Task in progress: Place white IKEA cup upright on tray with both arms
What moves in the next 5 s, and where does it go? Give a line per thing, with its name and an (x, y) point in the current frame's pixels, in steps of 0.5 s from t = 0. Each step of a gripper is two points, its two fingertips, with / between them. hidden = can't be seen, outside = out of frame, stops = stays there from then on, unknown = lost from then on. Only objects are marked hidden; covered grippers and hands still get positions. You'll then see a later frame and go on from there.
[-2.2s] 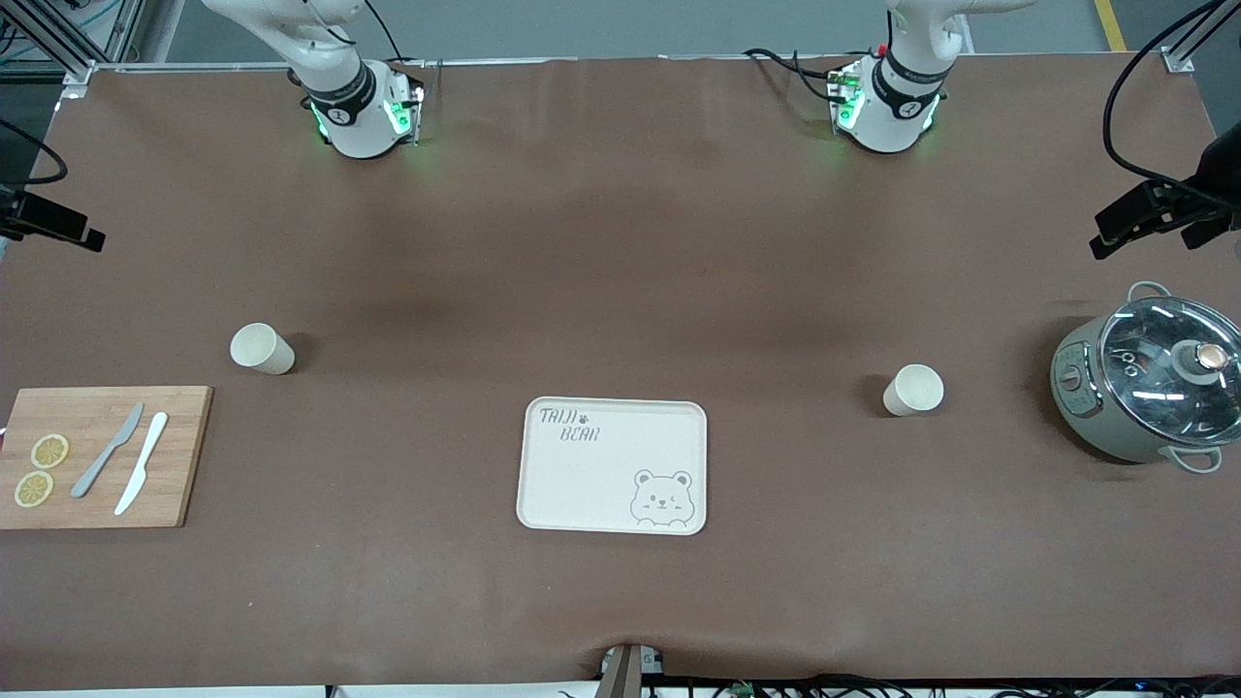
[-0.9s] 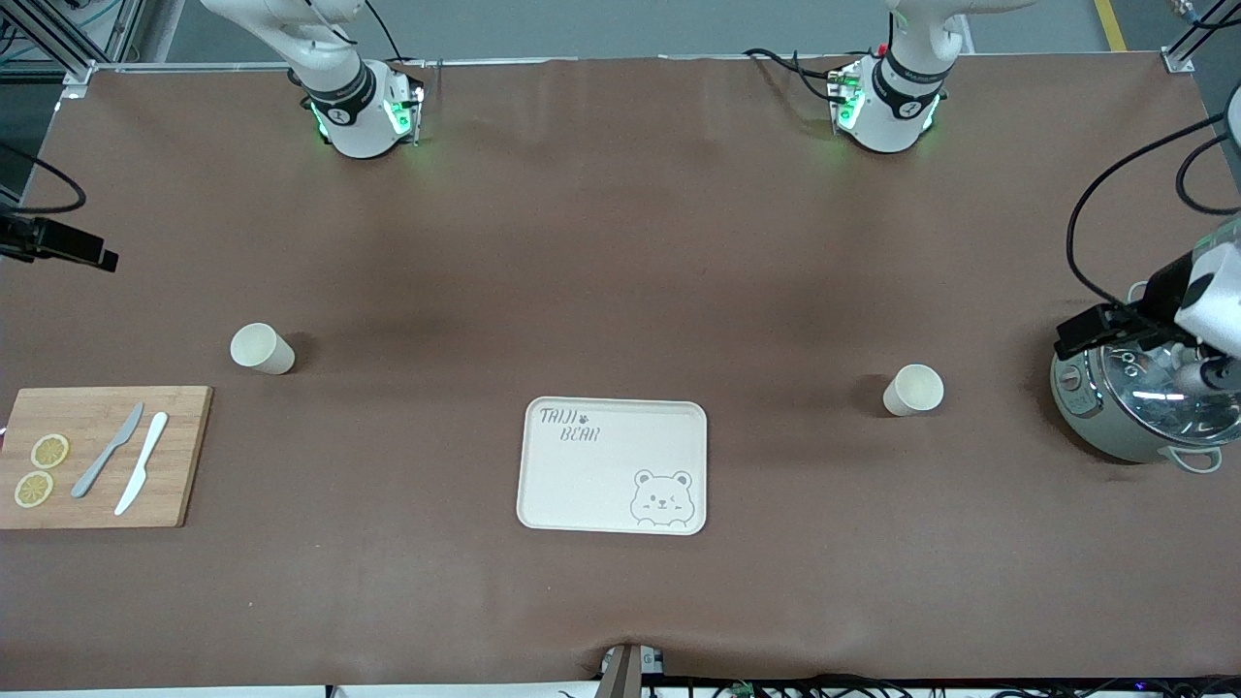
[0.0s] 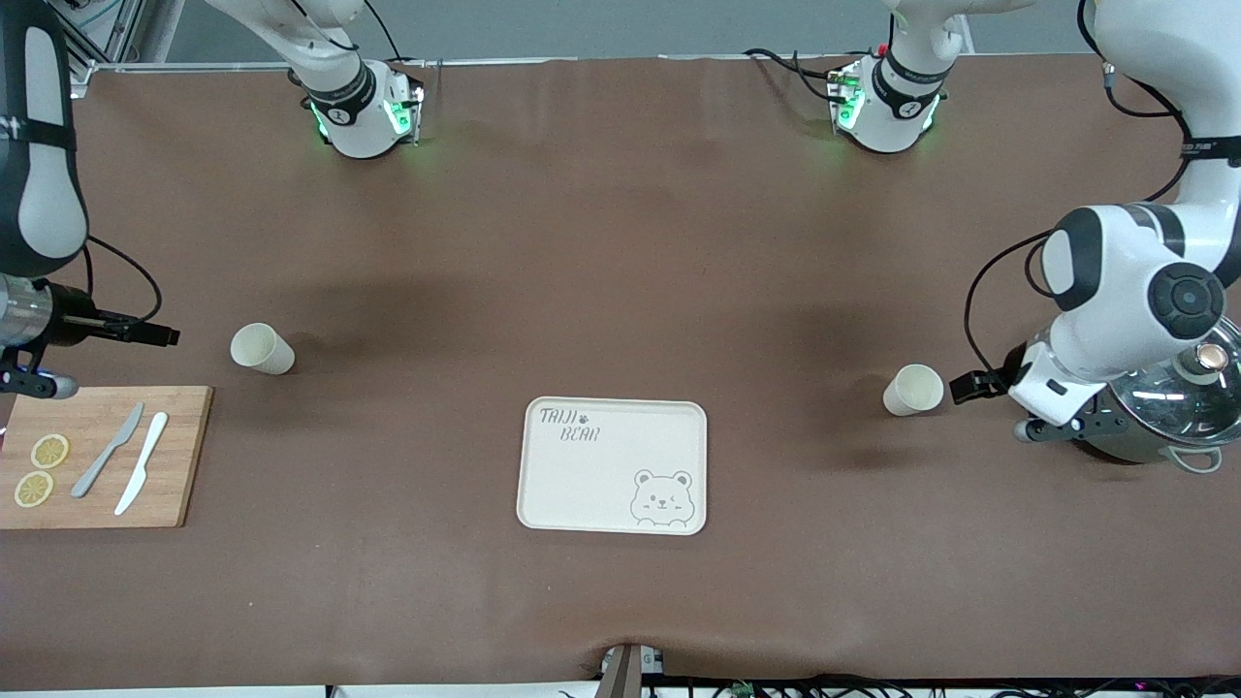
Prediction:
white cup: (262, 349) (262, 349) (262, 349) (262, 348) (262, 346) (253, 340) (219, 338) (240, 350) (336, 365) (435, 390) (518, 417)
white cup: (913, 390) (913, 390) (913, 390) (911, 393) (887, 406) (824, 425) (731, 444) (697, 447) (684, 443) stops
robot's left gripper: (957, 399)/(1011, 393) (938, 389)/(978, 384) (929, 390)/(953, 388) (932, 392)/(933, 391) (915, 409)/(916, 408) (845, 422)/(846, 421) (745, 439)/(746, 438) (711, 443)/(712, 442) (697, 433)/(699, 433) (687, 444)/(710, 431) (735, 475)/(783, 442)
robot's right gripper: (118, 325)/(174, 338) (175, 332)/(223, 345) (210, 329)/(251, 344) (229, 332)/(255, 342) (244, 335)/(247, 337) (237, 333)/(239, 333) (196, 327)/(198, 327) (199, 344)/(200, 344) (315, 353)/(317, 354) (422, 377)/(424, 378) (509, 407)/(510, 408)

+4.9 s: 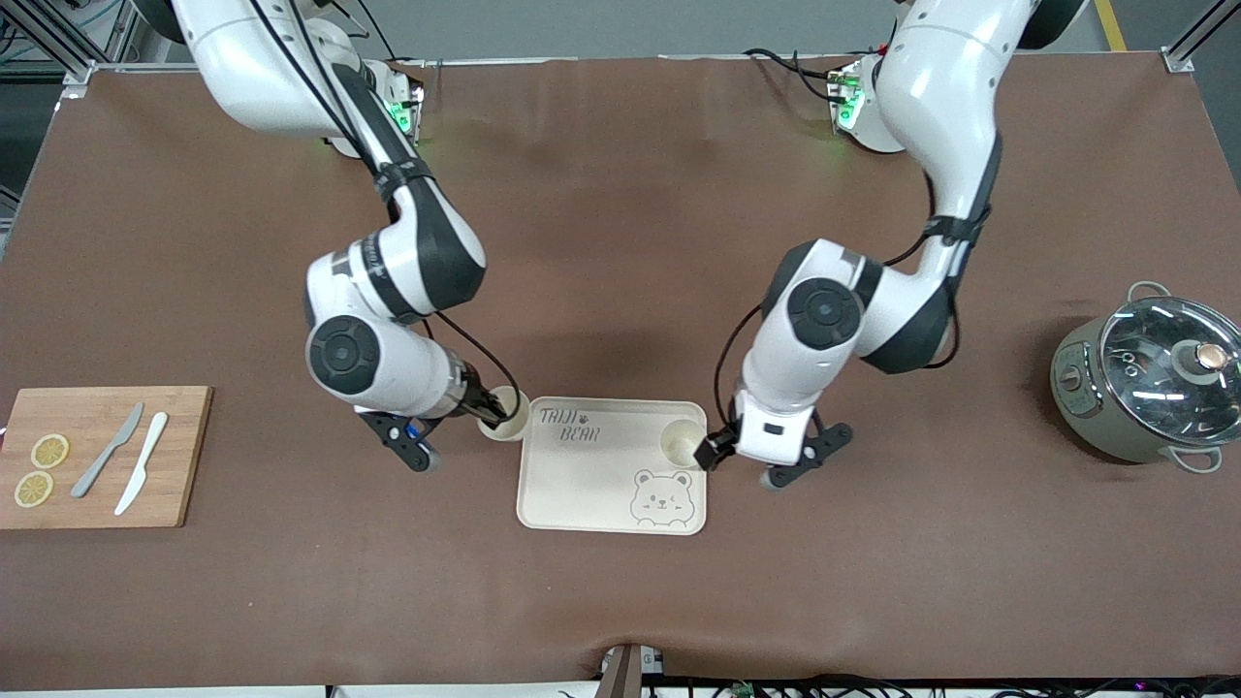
white cup: (504, 413) (549, 428) stops
robot's left gripper: (711, 465)/(758, 435) (839, 490)/(887, 452) (948, 458)/(999, 418) (1057, 378)/(1118, 342) (1109, 316)/(1181, 288) (1110, 277)/(1188, 253) (1131, 256)/(1211, 232) (1167, 257)/outside (1142, 250)/(1219, 227) (1110, 253)/(1188, 234) (1116, 251)/(1196, 233)
robot's right gripper: (491, 399)/(492, 400) (541, 419)/(542, 421) (538, 415)/(551, 428) (509, 386)/(548, 424) (403, 361)/(450, 402) (279, 331)/(336, 359) (153, 302)/(221, 311) (58, 247)/(134, 248) (36, 231)/(114, 231) stops

